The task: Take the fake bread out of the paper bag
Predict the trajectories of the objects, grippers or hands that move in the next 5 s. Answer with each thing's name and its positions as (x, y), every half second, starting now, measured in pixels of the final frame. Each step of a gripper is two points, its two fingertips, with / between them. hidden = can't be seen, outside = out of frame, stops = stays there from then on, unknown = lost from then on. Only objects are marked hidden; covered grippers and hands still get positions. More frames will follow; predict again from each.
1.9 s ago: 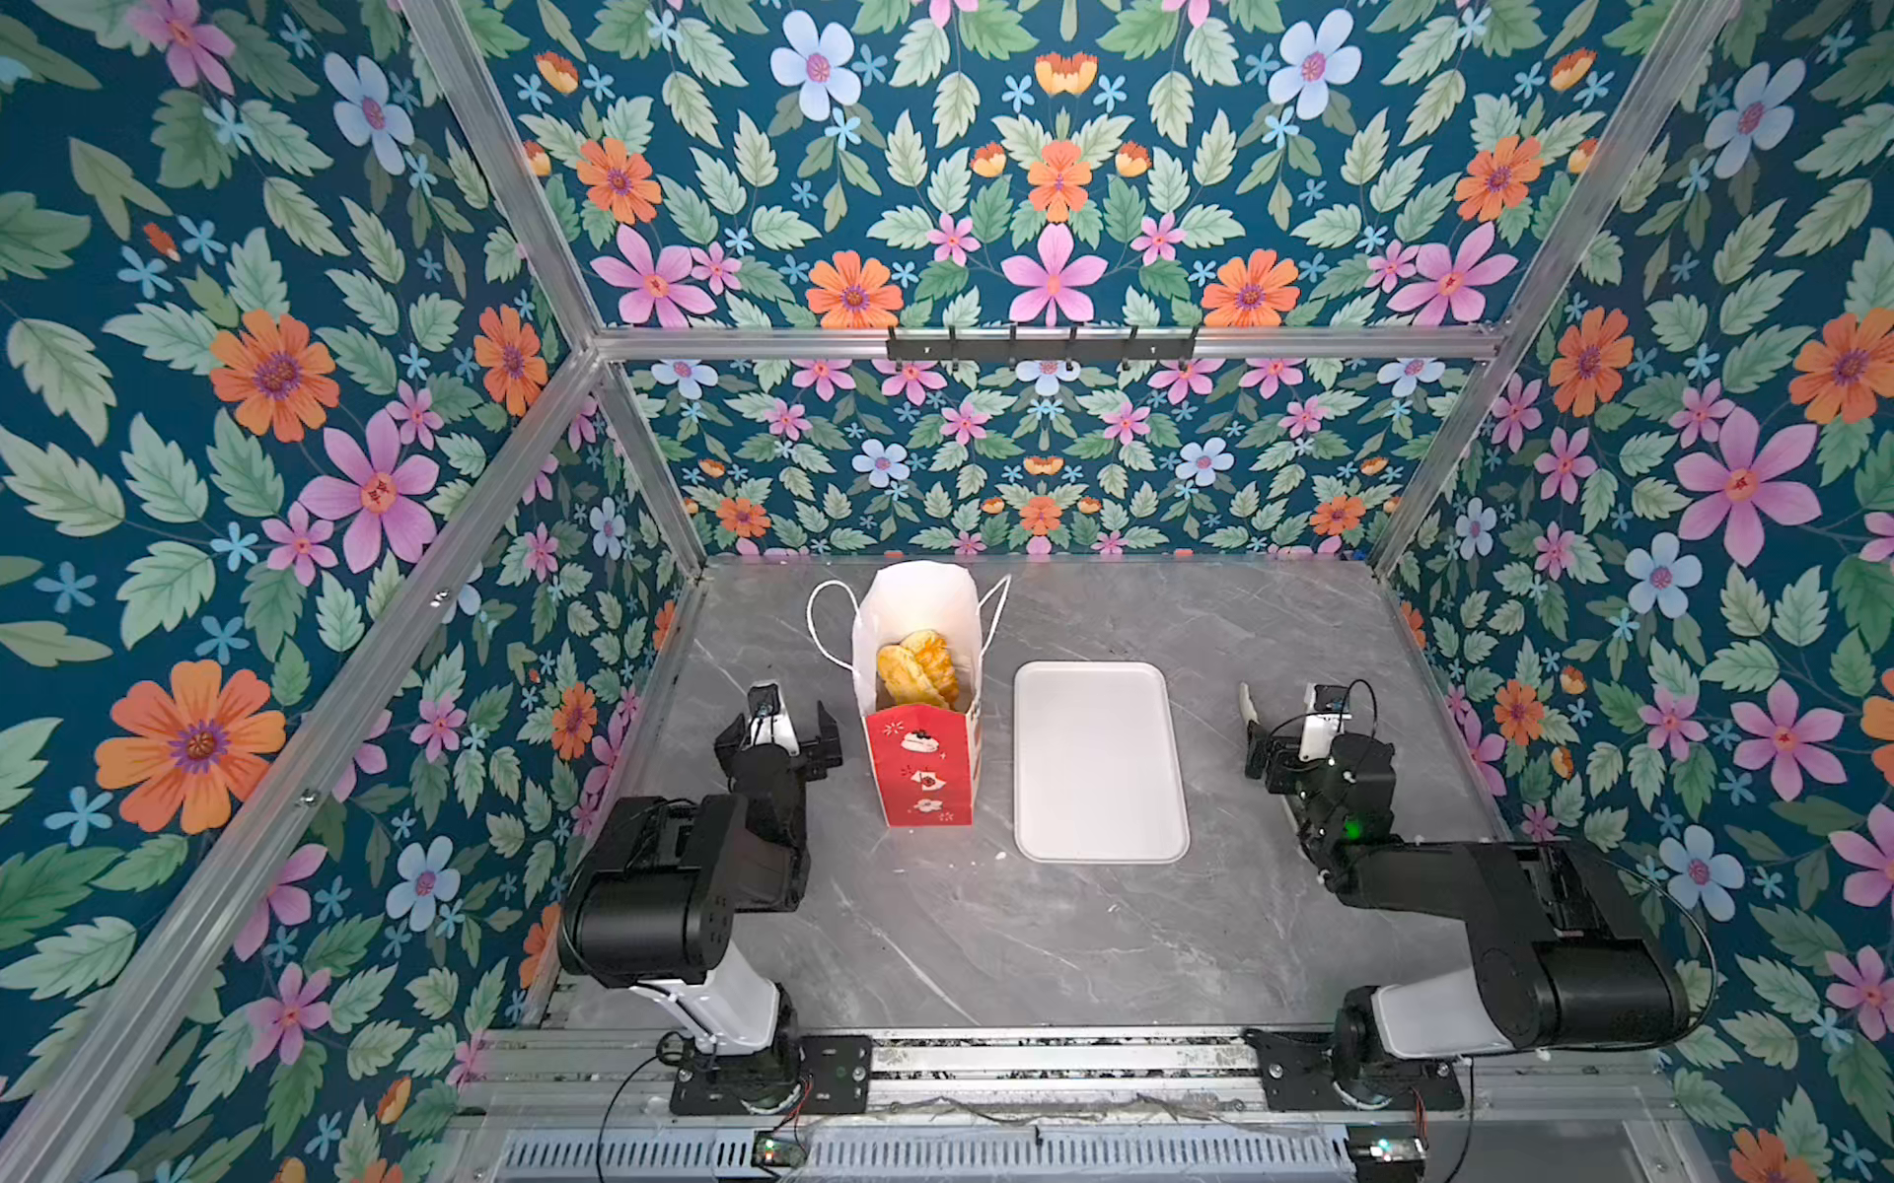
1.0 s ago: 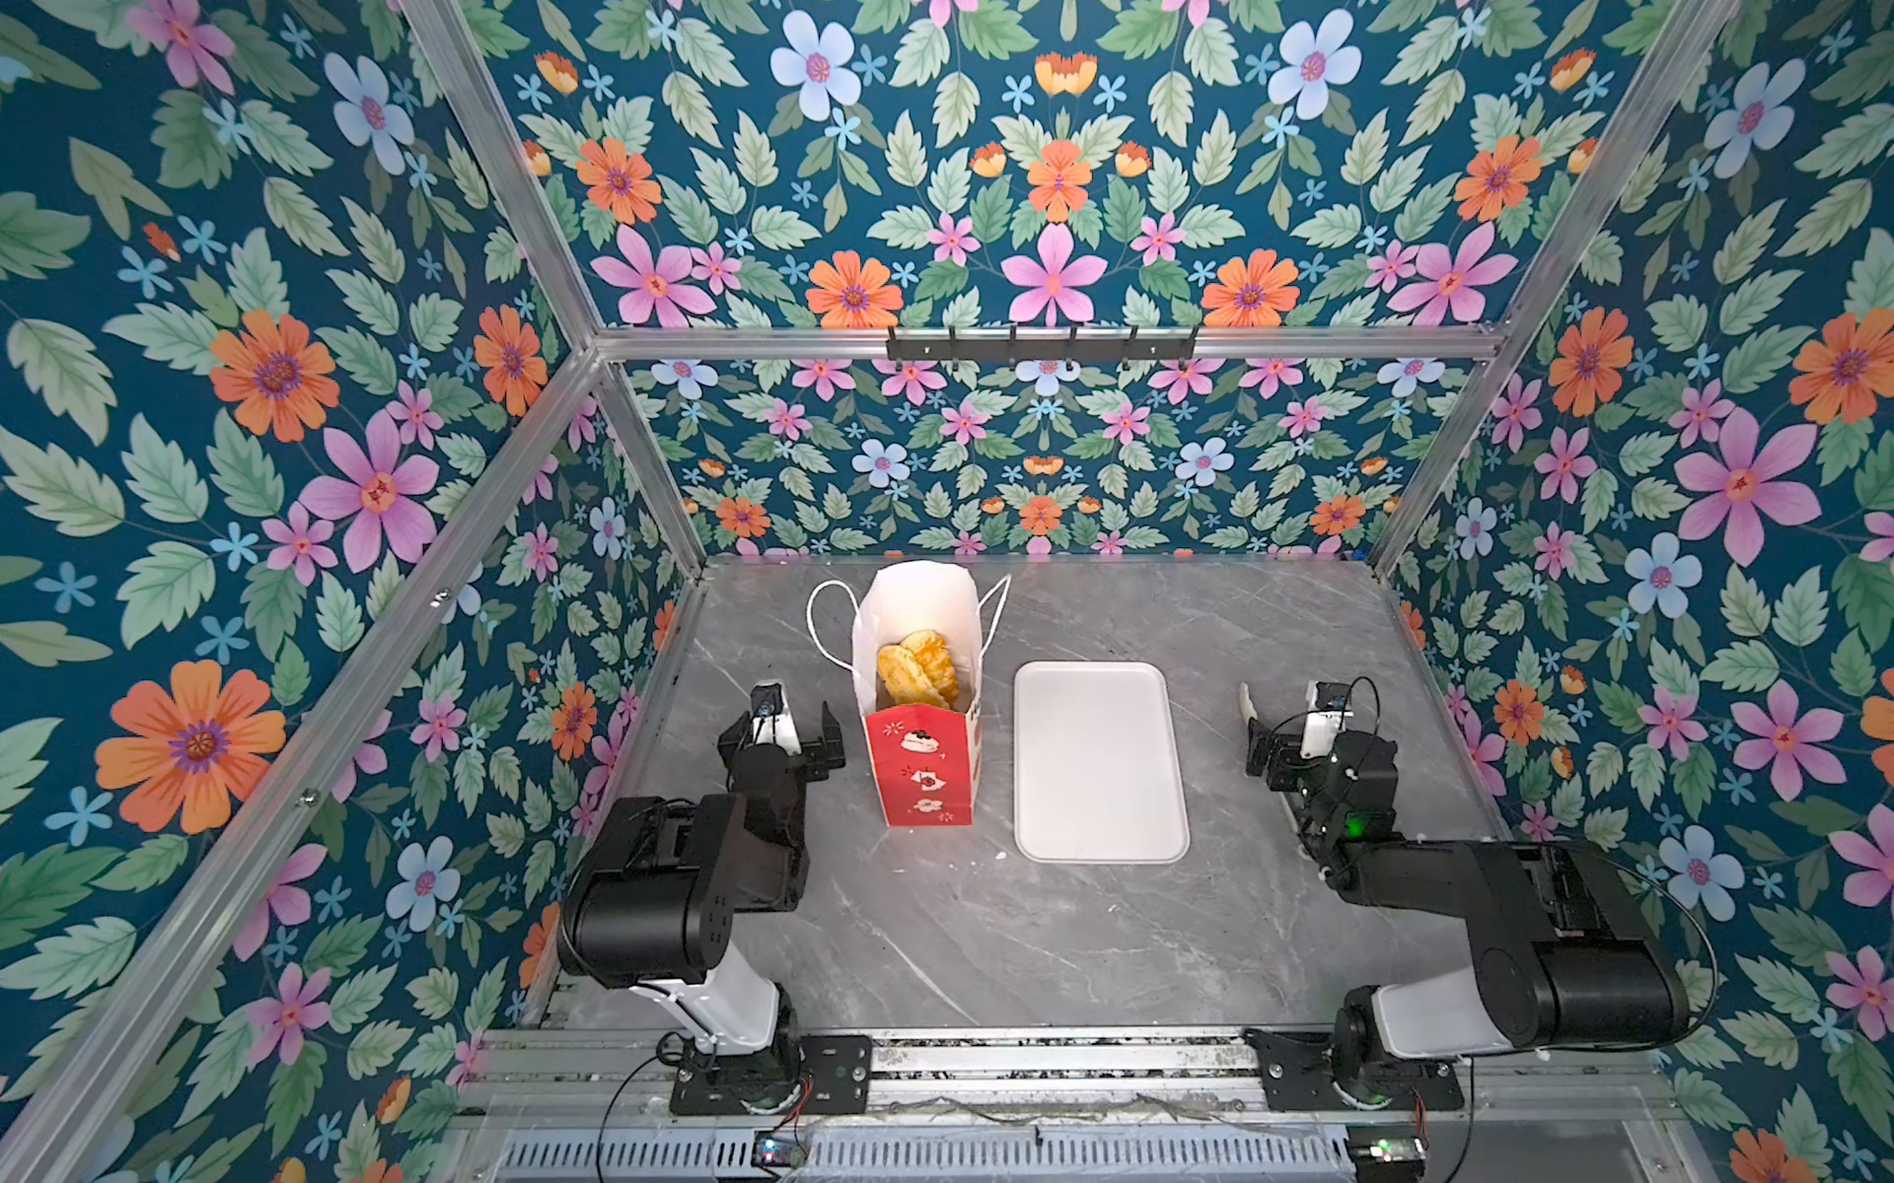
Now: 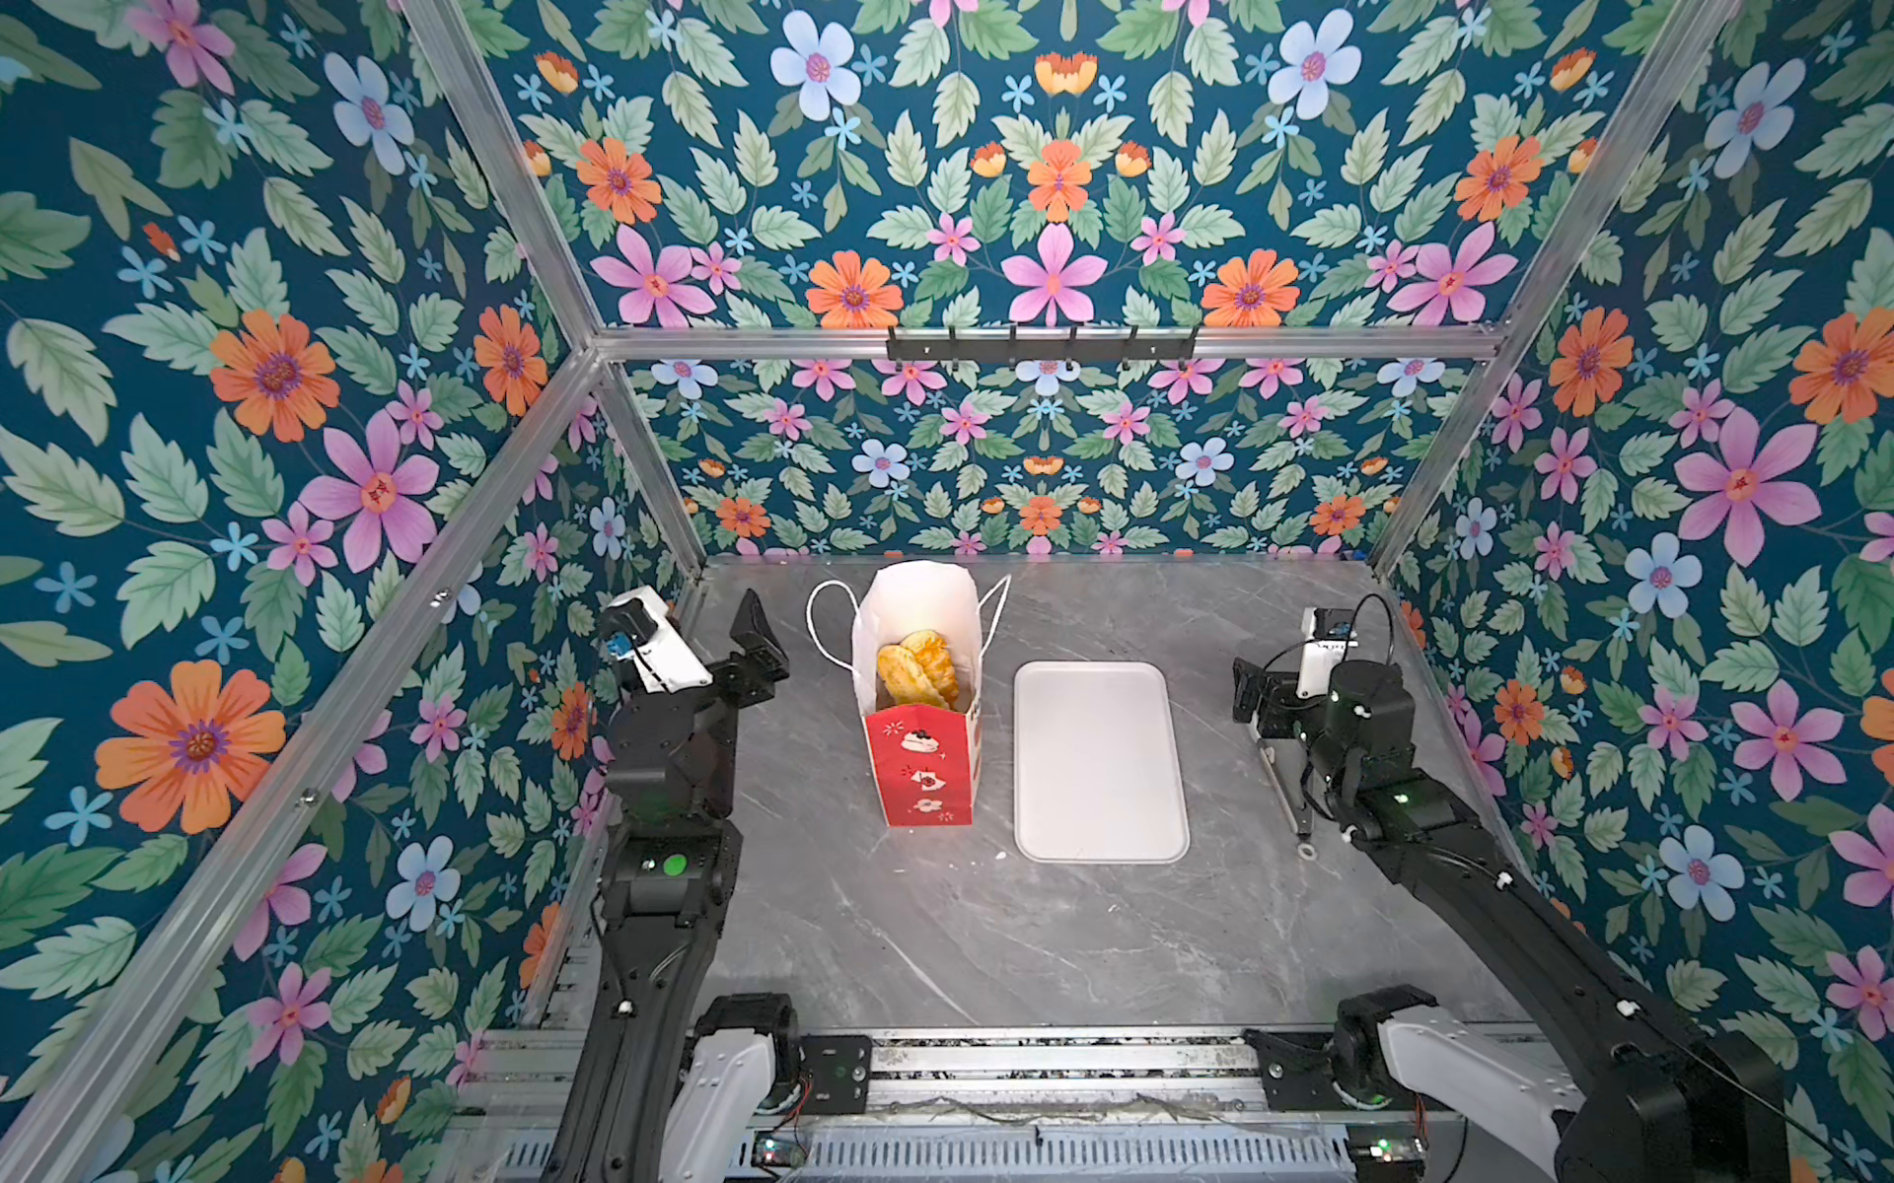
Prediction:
red and white paper bag: (920, 698) (920, 698) (920, 698) (920, 697) (918, 692) (870, 651) (875, 623) (864, 609) (864, 603) (894, 630) (906, 666)
long ridged fake bread: (909, 683) (909, 683) (909, 683) (909, 683) (906, 681) (850, 639) (866, 619) (859, 610) (854, 601) (884, 619) (912, 658)
fake croissant: (932, 662) (932, 662) (932, 662) (932, 662) (932, 662) (874, 624) (895, 607) (893, 596) (878, 586) (902, 604) hidden
robot's left gripper: (676, 620)/(749, 595) (806, 671)/(851, 658) (846, 671)/(892, 659) (854, 651)/(869, 647) (857, 633)/(857, 633) (833, 580)/(833, 580) (822, 548)/(822, 548) (822, 543)/(822, 543) (828, 545)/(828, 545) (870, 567)/(870, 567) (933, 621)/(933, 621)
robot's right gripper: (1236, 664)/(1313, 666) (1224, 705)/(1297, 709) (1221, 712)/(1293, 716) (1217, 715)/(1288, 719) (1213, 716)/(1283, 720) (1213, 719)/(1283, 722) (1213, 720)/(1283, 724) (1209, 723)/(1278, 725) (1206, 728)/(1275, 731) (1200, 731)/(1266, 736) (1231, 732)/(1303, 748)

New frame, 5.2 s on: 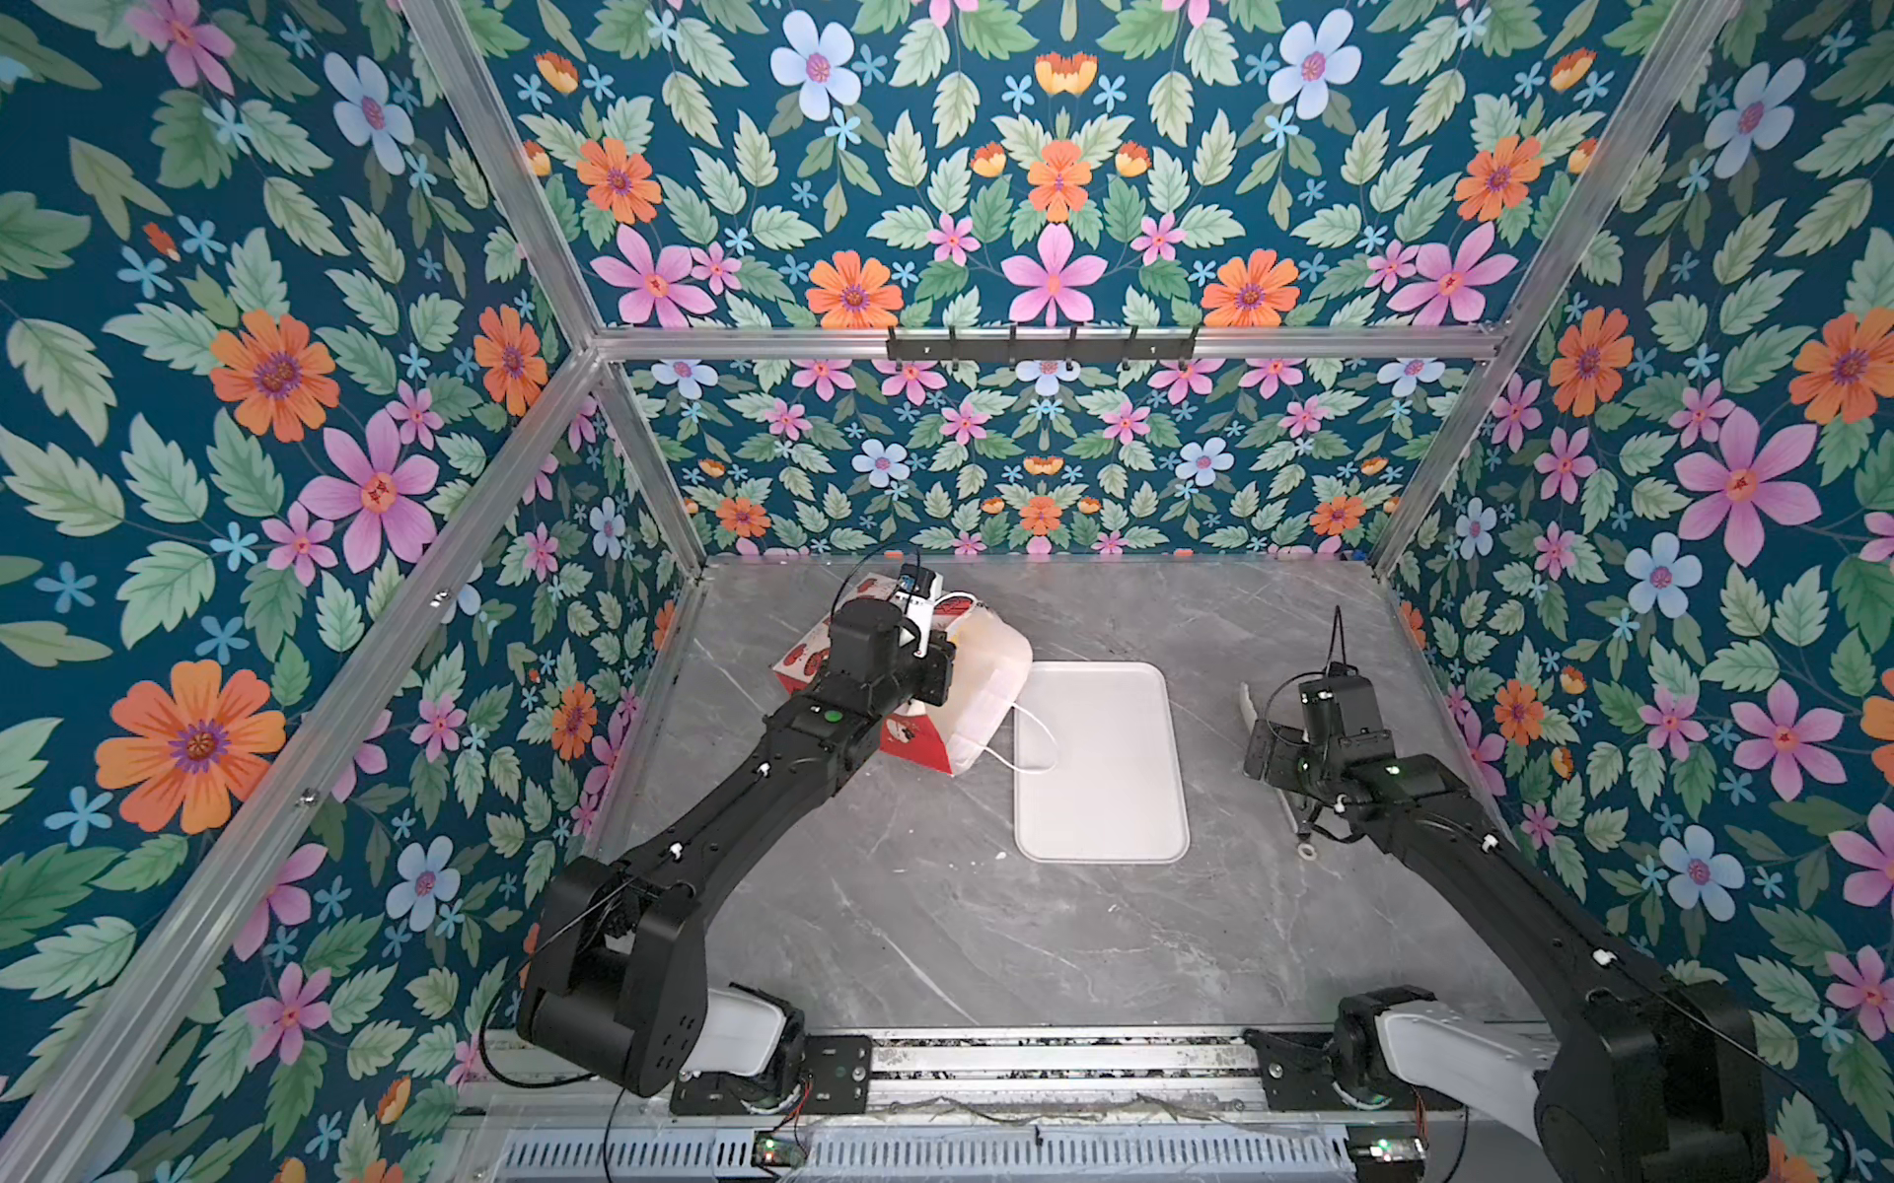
metal tongs with cream tips: (1273, 763) (1273, 763) (1273, 763) (1277, 764) (1295, 766) (1166, 747) (1093, 771) (1056, 749) (1033, 730) stops
robot's right gripper: (1254, 747)/(1328, 768) (1262, 790)/(1337, 815) (1250, 792)/(1320, 814) (1264, 786)/(1310, 802) (1280, 793)/(1296, 799) (1165, 775)/(1179, 772) (1101, 839)/(1111, 829) (1054, 797)/(1069, 783) (1053, 759)/(1071, 745) (1049, 744)/(1068, 730) (1051, 737)/(1070, 722)

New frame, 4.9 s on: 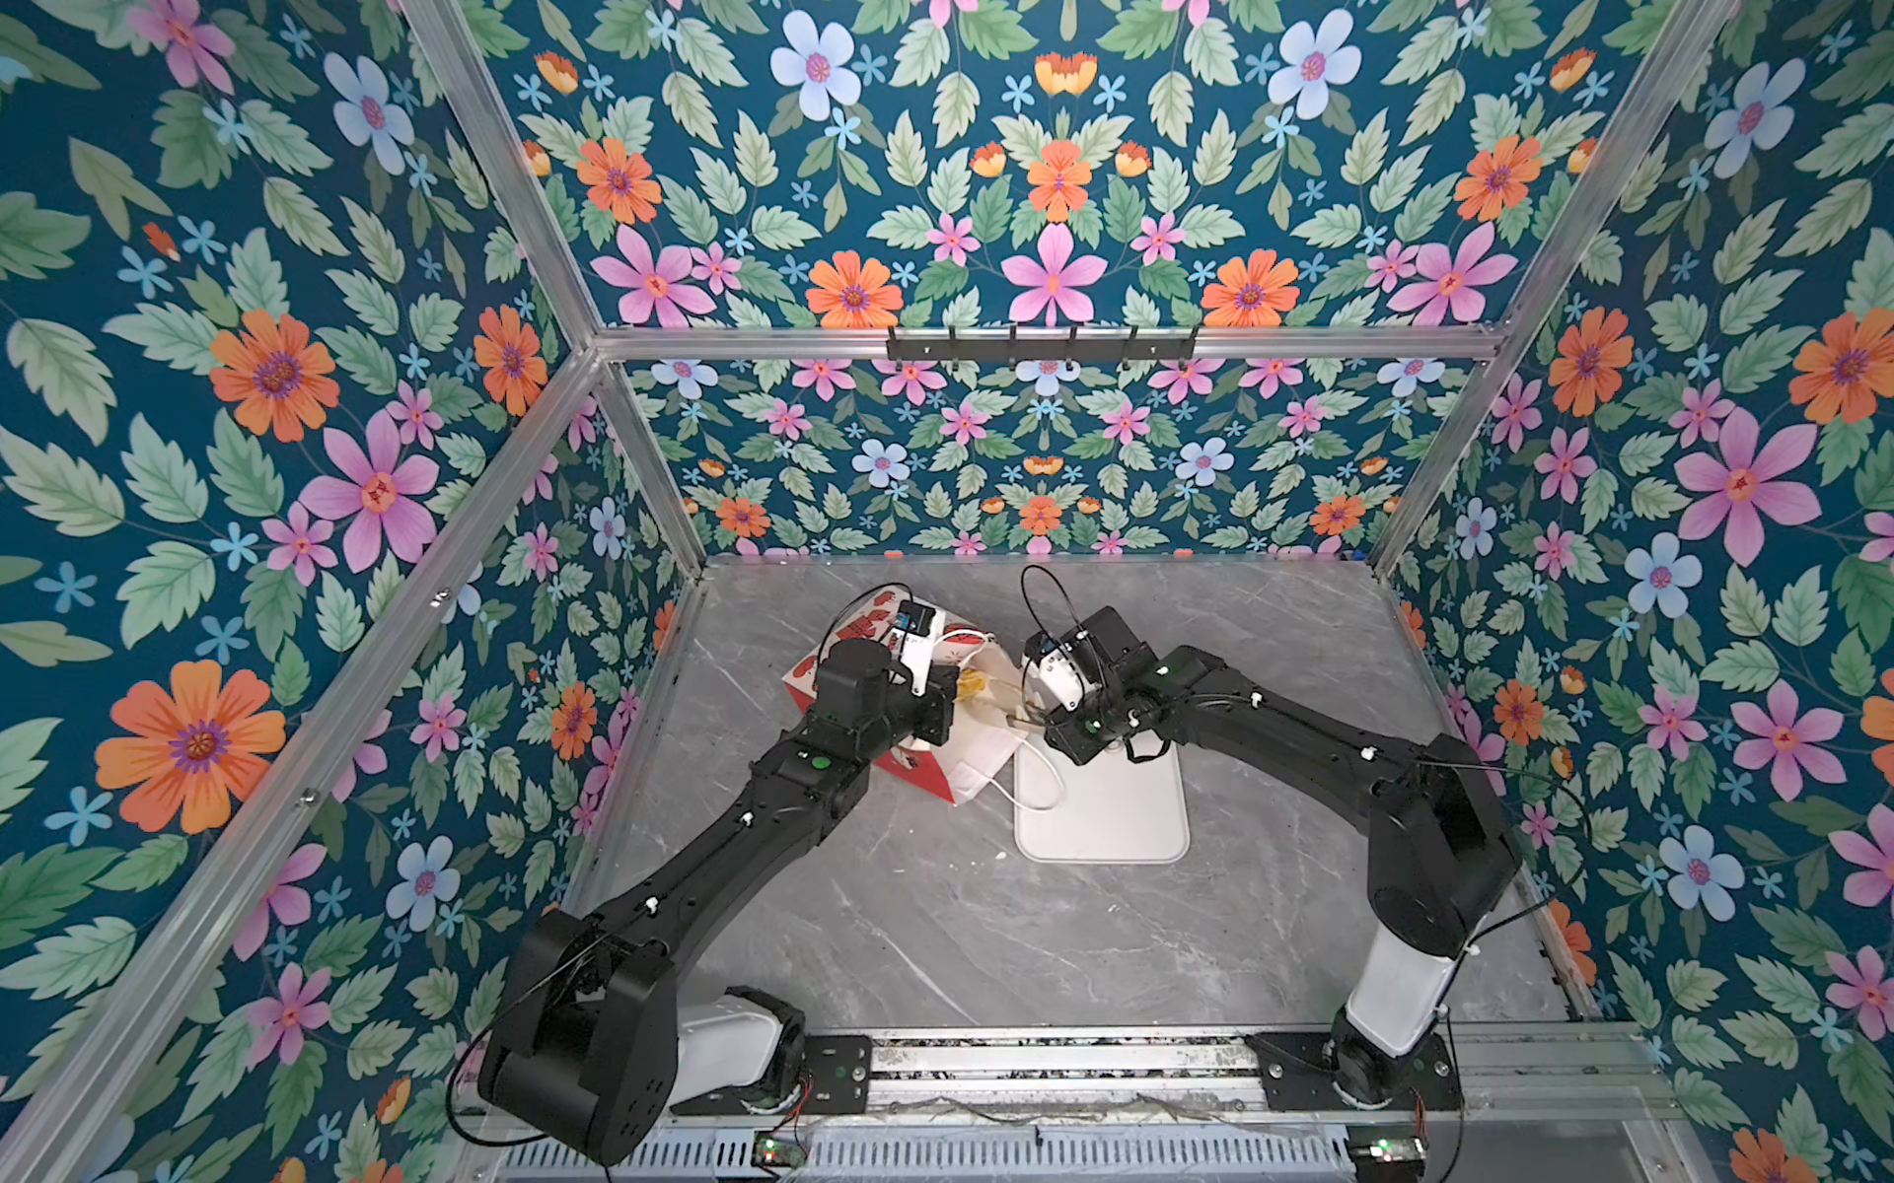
red and white paper bag: (909, 698) (909, 701) (909, 701) (914, 695) (914, 689) (899, 679) (883, 675) stops
long ridged fake bread: (929, 692) (929, 692) (929, 692) (944, 692) (965, 690) (1009, 676) (1074, 662) (1116, 674) (1103, 679) (1087, 711) (1079, 727)
metal tongs with cream tips: (1036, 719) (1033, 710) (1030, 716) (1051, 719) (1089, 721) (1144, 715) (1197, 716) (1219, 731) (1195, 750) (1171, 790) (1159, 810)
robot's left gripper: (956, 671)/(956, 671) (957, 672)/(957, 672) (958, 673)/(958, 673) (957, 662)/(957, 662) (952, 646)/(952, 646) (935, 640)/(935, 640) (921, 638)/(921, 638) stops
robot's right gripper: (1051, 739)/(1070, 724) (1044, 727)/(1063, 712) (1041, 733)/(1052, 724) (1054, 738)/(1066, 729) (1091, 744)/(1104, 734) (1145, 744)/(1160, 733) (1202, 738)/(1219, 727) (1217, 746)/(1234, 735) (1198, 761)/(1214, 750) (1182, 817)/(1197, 804) (1172, 843)/(1187, 830)

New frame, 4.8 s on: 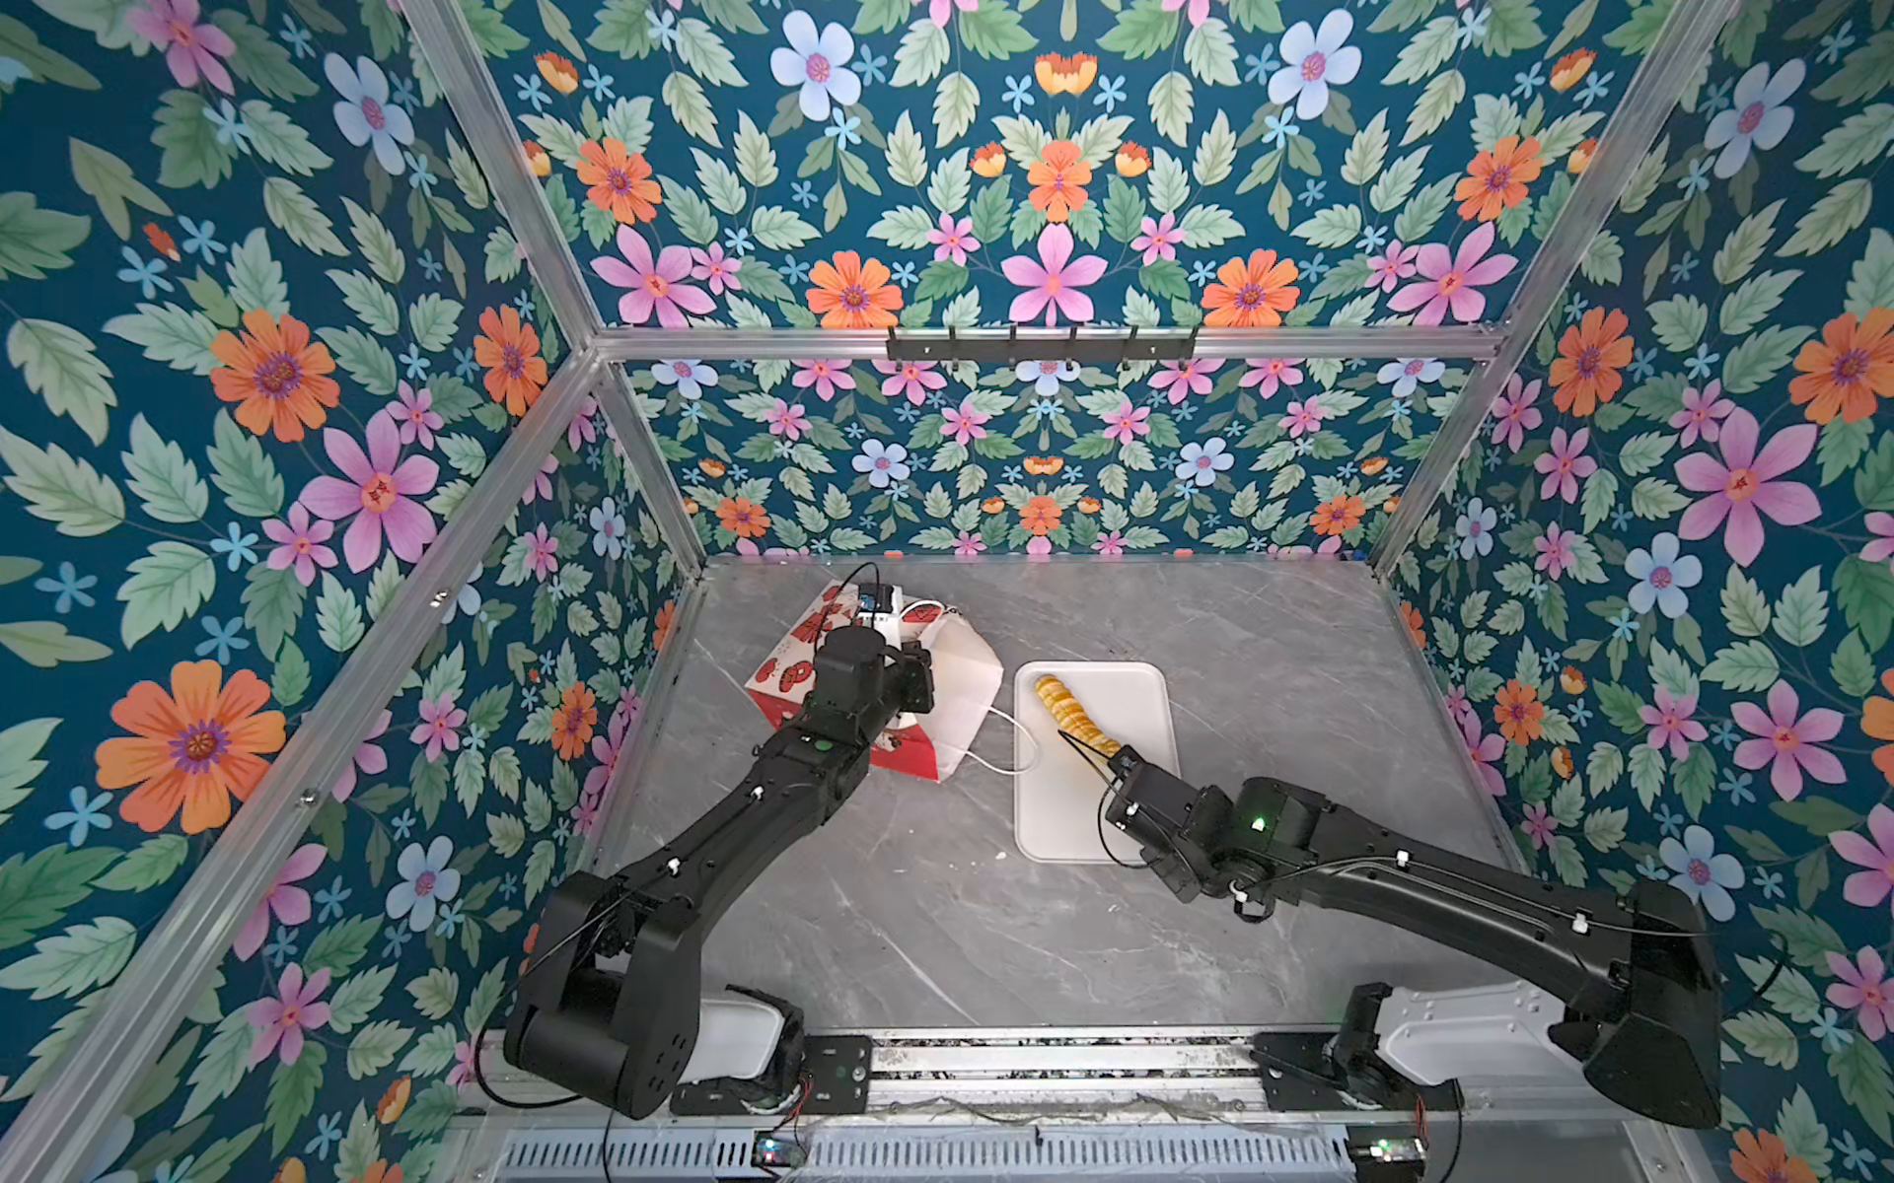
long ridged fake bread: (1080, 725) (1077, 731) (1076, 739) (1074, 745) (1070, 745) (1068, 745) (1065, 744) (1109, 738) (1143, 736) stops
metal tongs with cream tips: (1160, 807) (1157, 813) (1164, 813) (1164, 809) (1138, 789) (1126, 779) (1121, 776) (1159, 768) (1191, 766) (1120, 761) (1058, 745)
robot's right gripper: (1174, 840)/(1188, 827) (1168, 855)/(1185, 840) (1163, 857)/(1183, 840) (1153, 851)/(1177, 833) (1124, 801)/(1147, 786) (1122, 795)/(1145, 781) (1112, 799)/(1131, 788) (1148, 794)/(1170, 788) (1178, 796)/(1203, 791) (1112, 782)/(1136, 773) (1006, 750)/(1028, 740)

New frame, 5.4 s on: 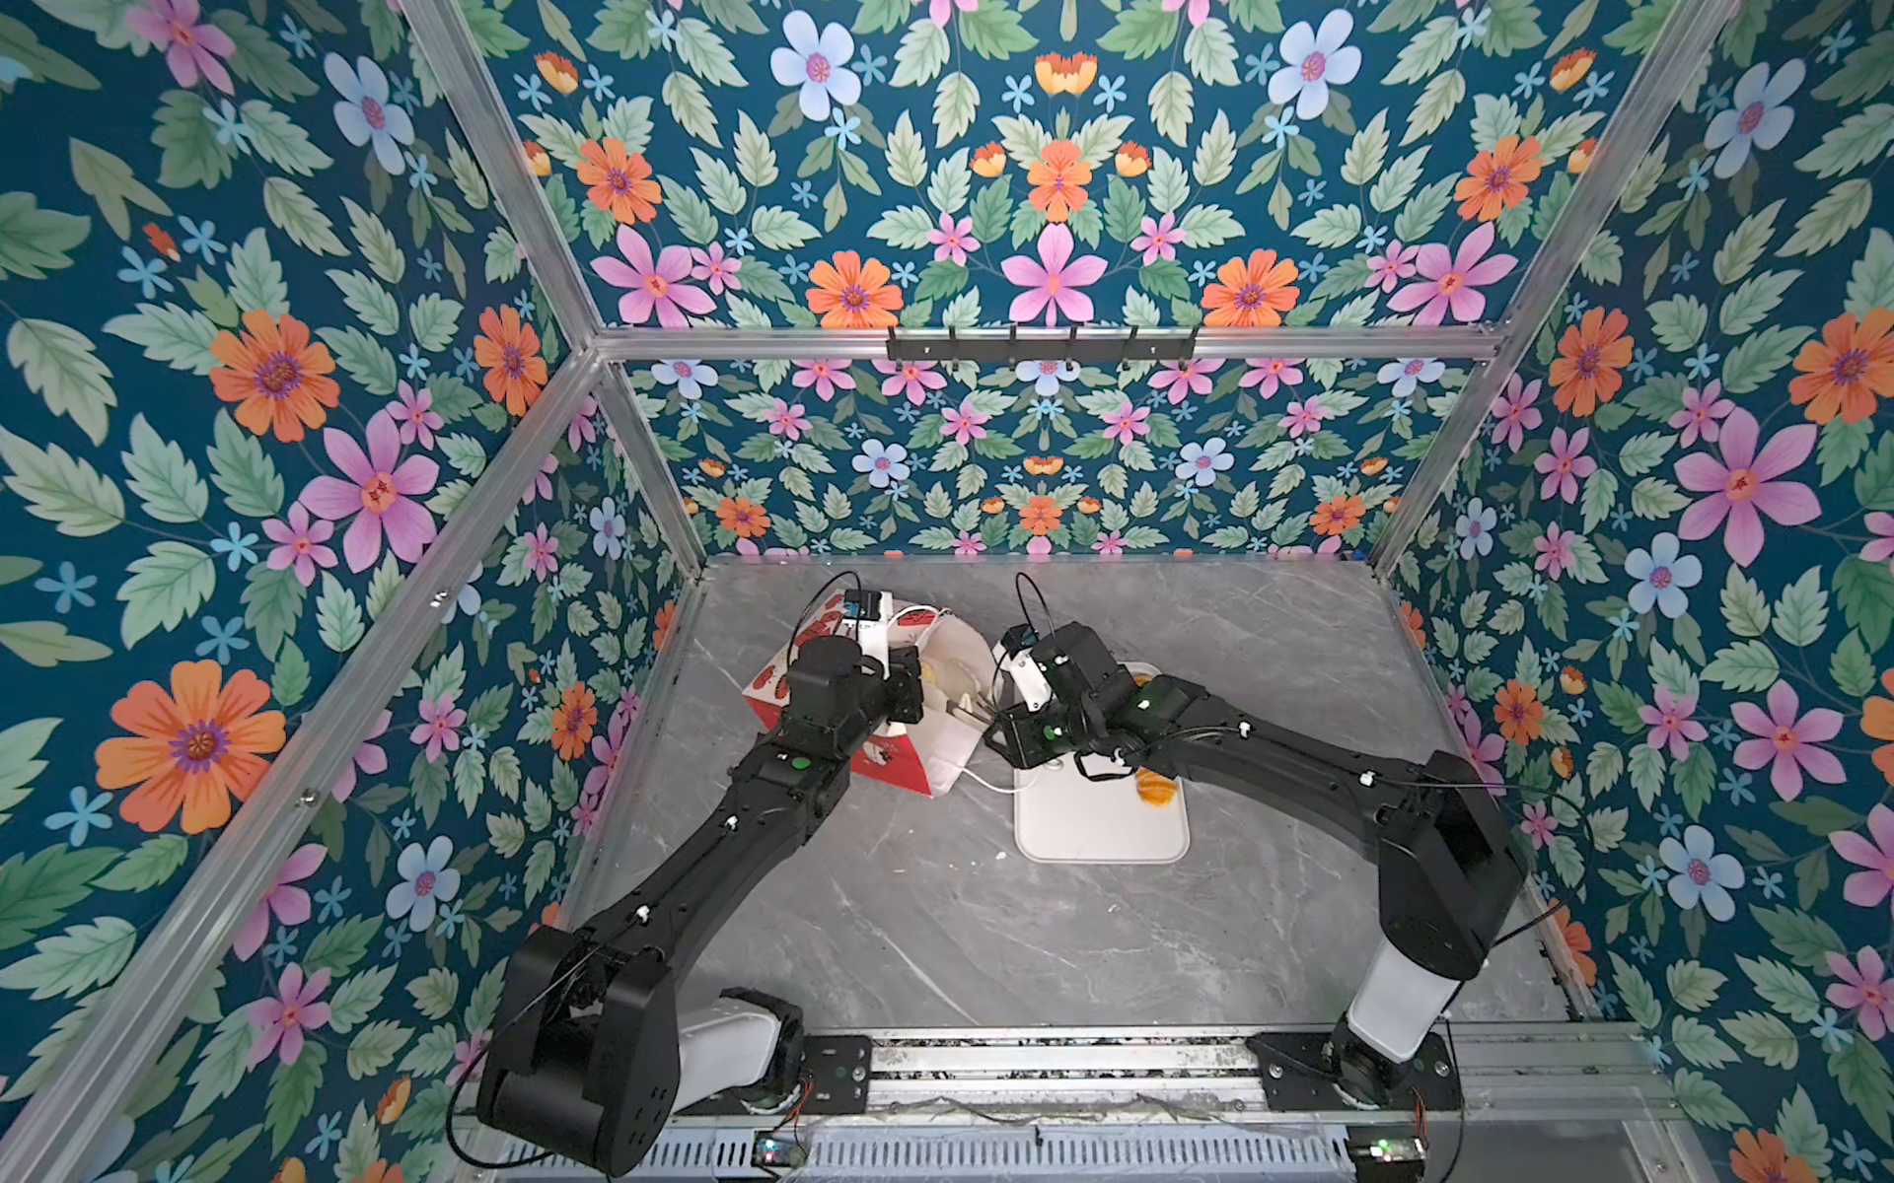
fake croissant: hidden hidden hidden hidden hidden (1113, 707) (1102, 720) (1091, 729) (1068, 728) stops
metal tongs with cream tips: (1015, 731) (991, 713) (980, 713) (1037, 731) (1094, 750) (1151, 769) (1134, 788) (1119, 802) (1106, 809) (1111, 801) (1110, 789)
robot's right gripper: (987, 738)/(1012, 728) (973, 728)/(998, 719) (971, 729)/(984, 724) (1009, 742)/(1023, 735) (1111, 768)/(1127, 759) (1163, 788)/(1177, 775) (1144, 807)/(1156, 794) (1124, 834)/(1137, 821) (1098, 849)/(1118, 831) (1096, 828)/(1117, 811) (1109, 791)/(1133, 778)

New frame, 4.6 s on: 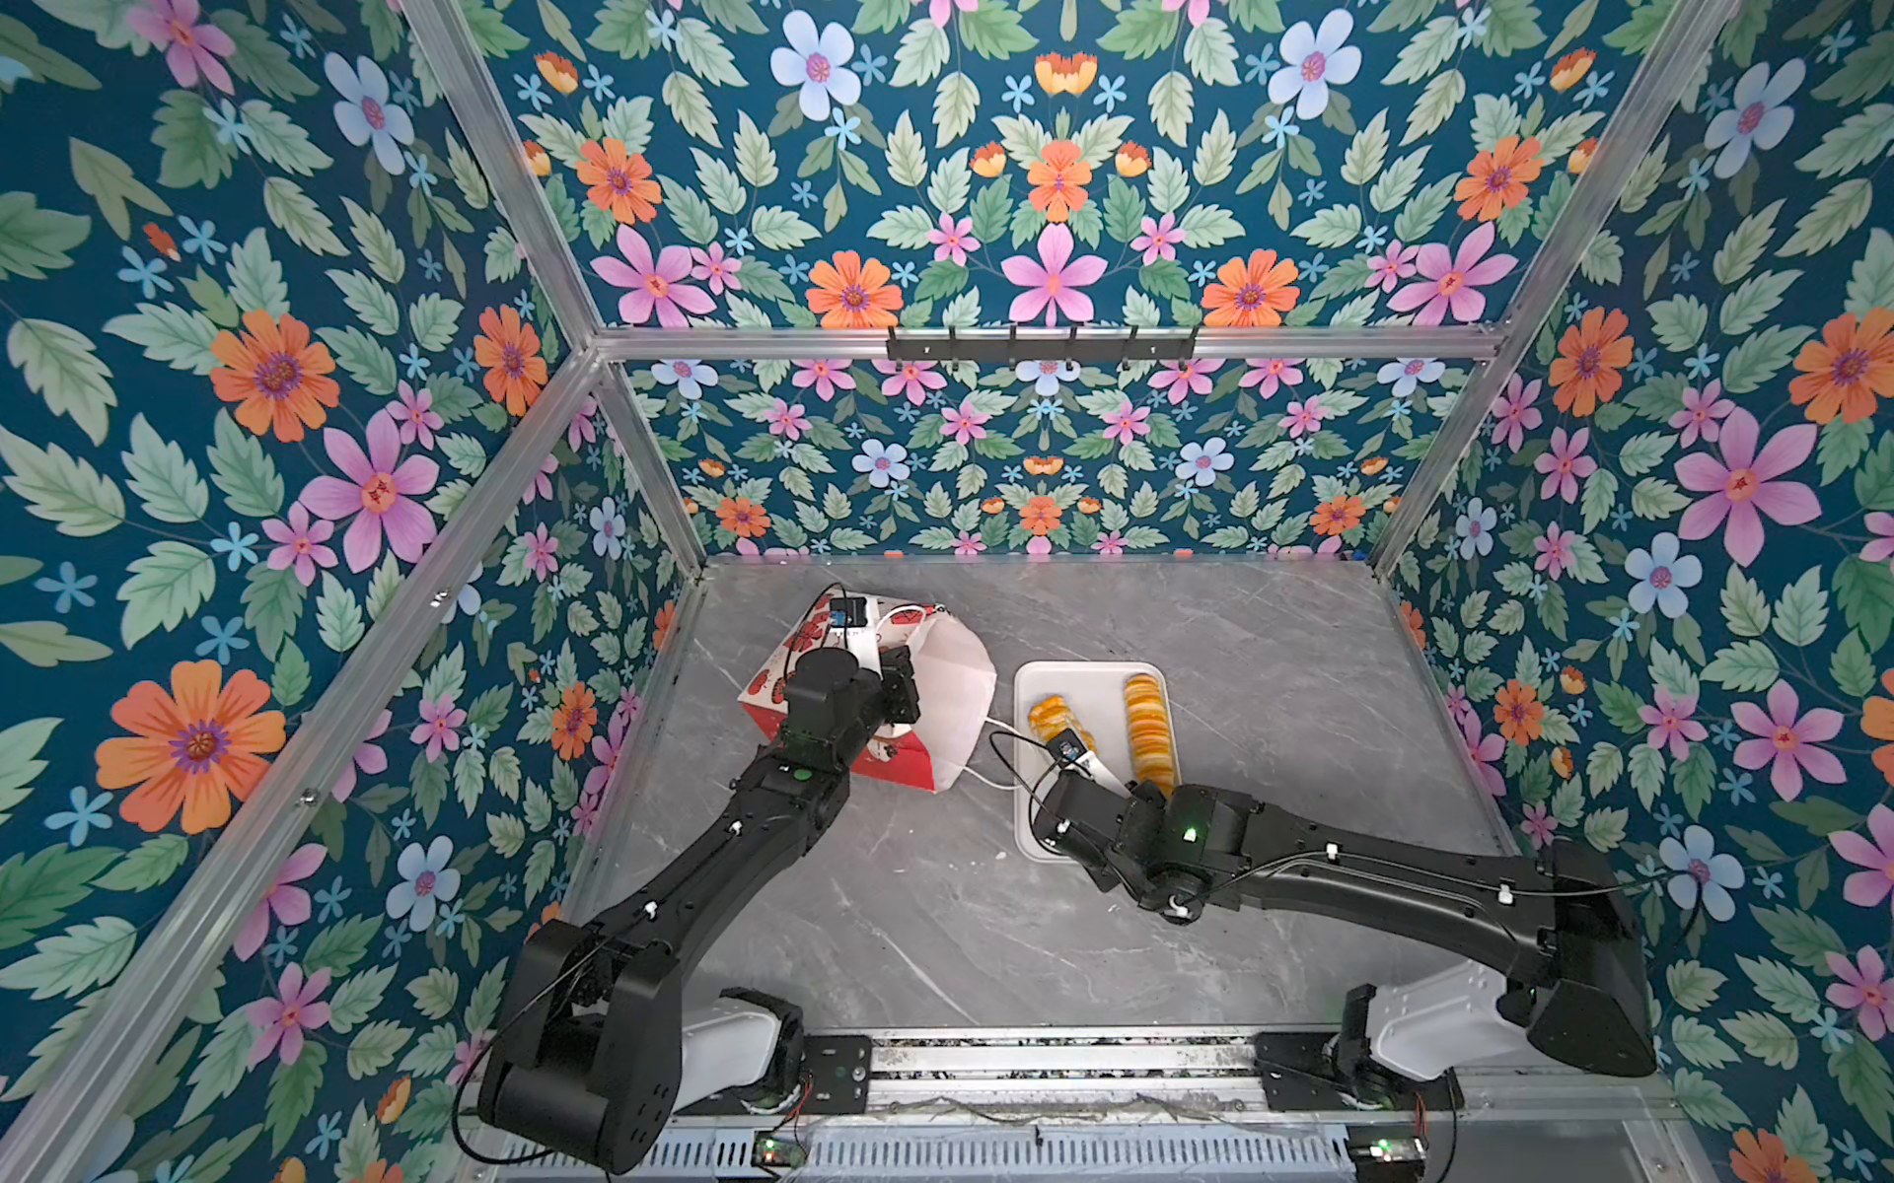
fake croissant: (1062, 728) (1064, 723) (1065, 718) (1083, 710) (1089, 708) stops
metal tongs with cream tips: (1113, 799) (1109, 786) (1105, 774) (1116, 766) (1117, 766) (1118, 766) (1114, 765) (1095, 765) (1051, 782) (1017, 785) (1002, 772)
robot's right gripper: (1096, 820)/(1118, 804) (1101, 786)/(1124, 772) (1085, 799)/(1106, 785) (1113, 785)/(1134, 773) (1101, 788)/(1121, 776) (1102, 789)/(1120, 778) (1119, 790)/(1138, 780) (1083, 780)/(1107, 768) (1017, 809)/(1038, 793) (988, 777)/(1010, 764) (951, 772)/(974, 760)

